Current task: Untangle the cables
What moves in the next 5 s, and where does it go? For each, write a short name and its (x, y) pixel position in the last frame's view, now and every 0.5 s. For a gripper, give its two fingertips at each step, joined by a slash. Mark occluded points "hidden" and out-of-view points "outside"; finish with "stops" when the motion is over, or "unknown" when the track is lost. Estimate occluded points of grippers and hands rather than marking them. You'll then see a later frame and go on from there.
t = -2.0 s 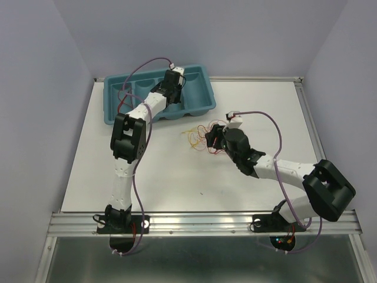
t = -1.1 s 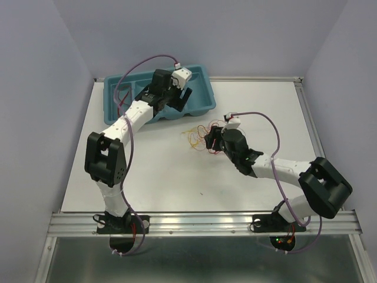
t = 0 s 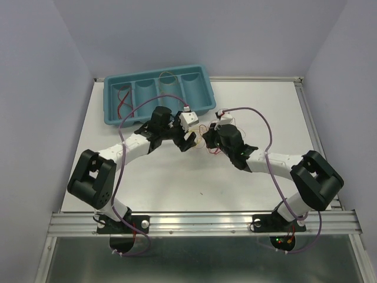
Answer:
long yellow cable: (194, 138) (194, 138) (195, 138) (190, 125) (179, 103) (182, 88) (186, 94) (166, 84) (146, 74) (142, 70) (155, 75)
thin red cable tangle: (217, 136) (217, 136) (217, 137) (207, 137) (189, 134) (189, 127) (209, 136) (216, 138) (222, 140) (227, 145) (231, 152)
robot's left gripper: (188, 129)/(196, 143) (192, 137)/(199, 150) (195, 143)/(195, 143) (188, 121)/(188, 121) (165, 67)/(165, 67) (163, 41)/(163, 41) (199, 76)/(199, 76) (202, 70)/(202, 70) (140, 22)/(140, 22) (53, 17)/(53, 17) (114, 22)/(114, 22)
robot's right gripper: (204, 134)/(204, 134) (209, 134)/(209, 134) (212, 132)/(212, 132) (233, 130)/(233, 130) (235, 131)/(235, 131) (227, 127)/(241, 133) (201, 142)/(211, 134) (192, 142)/(197, 138) (216, 138)/(217, 138) (242, 136)/(252, 146) (246, 129)/(260, 140)

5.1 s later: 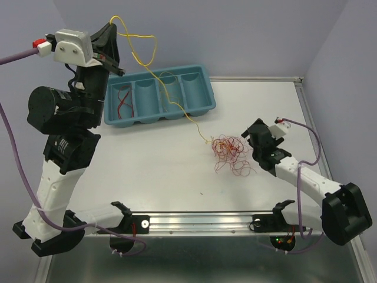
long yellow cable: (157, 75) (155, 79) (155, 83) (166, 89) (177, 96) (190, 104) (210, 117) (212, 125) (209, 135) (204, 130) (196, 112)
thin red cable tangle: (232, 153) (230, 157) (225, 160) (207, 158) (189, 156) (177, 154) (186, 157) (186, 158) (186, 158) (186, 158) (185, 154)
robot's left gripper: (111, 23)/(111, 23) (95, 32)/(95, 32) (121, 32)/(121, 32) (125, 33)/(125, 33) (169, 71)/(169, 71) (180, 90)/(180, 90) (198, 115)/(198, 115) (209, 128)/(211, 133) (211, 126)/(214, 138) (213, 133)/(213, 133) (200, 103)/(200, 103)
robot's right gripper: (249, 129)/(263, 141) (204, 135)/(218, 127) (190, 156)/(197, 143) (186, 142)/(186, 142) (209, 58)/(209, 58) (195, 111)/(195, 111) (206, 120)/(206, 120) (207, 120)/(207, 120) (207, 119)/(207, 119) (203, 121)/(206, 117) (201, 137)/(213, 127)

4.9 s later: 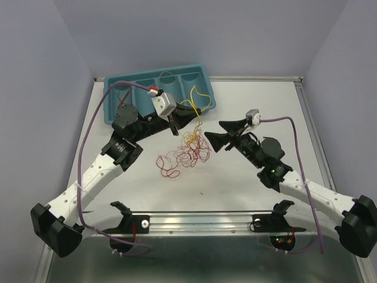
long yellow cable: (196, 114) (197, 107) (185, 93) (132, 104) (120, 109) (130, 111) (140, 112) (143, 112) (142, 111) (141, 109) (139, 100)
thin red cable tangle: (186, 154) (181, 153) (182, 154) (168, 162) (161, 170) (159, 179) (157, 187) (158, 185) (157, 185) (159, 181) (169, 169)
robot's left gripper: (201, 111)/(201, 111) (203, 99)/(203, 99) (191, 65)/(191, 65) (88, 28)/(88, 28) (143, 40)/(143, 40) (148, 38)/(148, 38) (141, 28)/(141, 28) (137, 32)/(137, 32) (136, 31)/(136, 31) (134, 29)/(134, 29) (97, 20)/(97, 20)
robot's right gripper: (204, 132)/(217, 122) (190, 148)/(198, 138) (193, 139)/(193, 139) (207, 129)/(211, 129) (182, 150)/(188, 136) (160, 174)/(163, 159) (151, 188)/(153, 174) (158, 168)/(168, 153) (159, 185)/(165, 169) (156, 181)/(156, 180) (186, 155)/(186, 155)

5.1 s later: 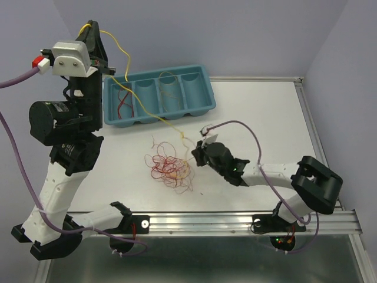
long yellow cable: (138, 99) (146, 91) (139, 104) (125, 107) (123, 103) (126, 96) (128, 95) (145, 82) (171, 64) (177, 72) (178, 81)
thin red cable tangle: (171, 167) (213, 145) (217, 144) (207, 148) (203, 149) stops
robot's left gripper: (93, 20)/(93, 20) (70, 20)/(70, 20) (65, 25)/(65, 25) (78, 28)/(78, 28) (91, 27)/(91, 27) (100, 27)/(100, 27) (99, 28)/(99, 28) (124, 38)/(124, 38) (147, 33)/(147, 33) (168, 48)/(168, 48) (173, 67)/(173, 67)
robot's right gripper: (191, 151)/(191, 151) (243, 146)/(243, 146) (241, 143)/(255, 150) (212, 145)/(226, 141) (169, 160)/(177, 145) (149, 175)/(154, 160) (152, 171)/(152, 171) (152, 100)/(152, 100) (173, 68)/(173, 68) (173, 77)/(173, 77) (168, 87)/(168, 87)

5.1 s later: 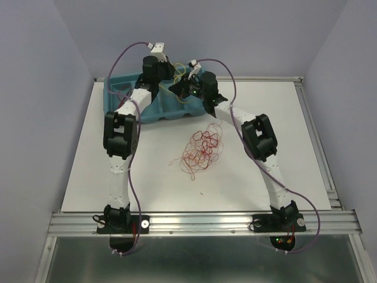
long yellow cable: (178, 83) (179, 84) (179, 85) (180, 88) (178, 89) (175, 89) (173, 90) (171, 91) stops
robot's left gripper: (174, 68)/(174, 68) (177, 71)/(177, 71) (184, 60)/(184, 60) (174, 69)/(174, 69) (169, 81)/(172, 81) (153, 84)/(165, 85) (137, 86)/(148, 86) stops
robot's right gripper: (169, 89)/(169, 89) (173, 90)/(173, 90) (179, 88)/(179, 88) (178, 89)/(178, 89) (173, 90)/(173, 90) (165, 89)/(165, 89) (162, 91)/(162, 91) (162, 90)/(165, 90) (154, 96)/(154, 96) (153, 93)/(157, 93) (157, 92)/(166, 95)

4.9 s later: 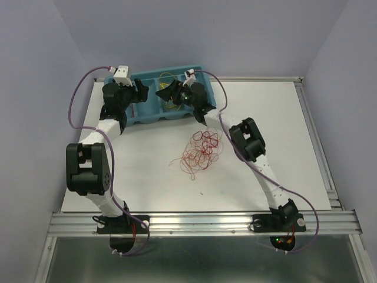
thin red cable tangle: (201, 150) (201, 150) (201, 150) (201, 150) (201, 151) (204, 154) (209, 157) (213, 160) (217, 162) (216, 152) (208, 133)
robot's left gripper: (135, 86)/(148, 87) (138, 86)/(151, 88) (151, 91)/(164, 100) (191, 125)/(197, 142) (189, 129)/(195, 144) (187, 126)/(195, 141) (197, 129)/(202, 147) (211, 151)/(211, 165) (210, 156)/(211, 166) (208, 150)/(208, 150) (176, 115)/(176, 115)
robot's right gripper: (157, 93)/(165, 95) (158, 94)/(172, 95) (178, 97)/(195, 93) (206, 127)/(224, 126) (220, 128)/(220, 128) (223, 118)/(223, 118) (228, 122)/(228, 122) (227, 121)/(227, 121) (229, 121)/(229, 121) (248, 115)/(248, 115) (274, 116)/(274, 116)

